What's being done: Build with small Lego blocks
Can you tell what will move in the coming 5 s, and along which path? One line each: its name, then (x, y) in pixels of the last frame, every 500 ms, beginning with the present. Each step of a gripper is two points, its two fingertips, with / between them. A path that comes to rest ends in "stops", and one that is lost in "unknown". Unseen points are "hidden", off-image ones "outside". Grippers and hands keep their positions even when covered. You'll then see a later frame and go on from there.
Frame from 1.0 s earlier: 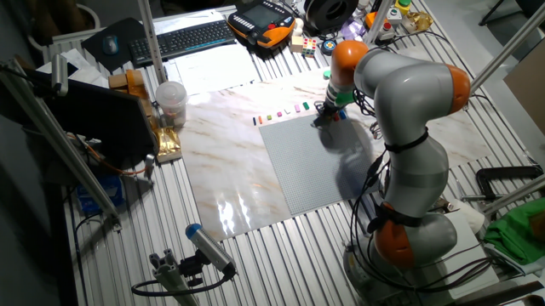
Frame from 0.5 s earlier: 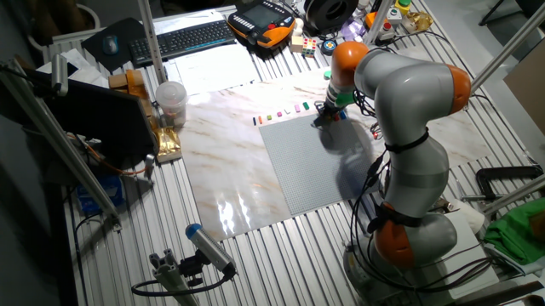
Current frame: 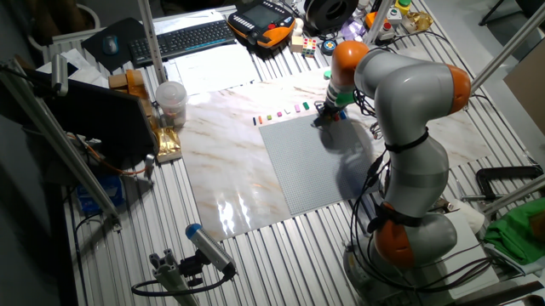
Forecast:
robot gripper: (324, 118)/(330, 116) (324, 117)/(330, 116) (324, 117)/(330, 115) (324, 116)/(330, 114) (324, 115)/(329, 113) (324, 115)/(329, 113) (324, 116)/(329, 114) (324, 116)/(329, 114) (324, 112)/(330, 110) (324, 105)/(329, 104) (322, 103)/(327, 101)

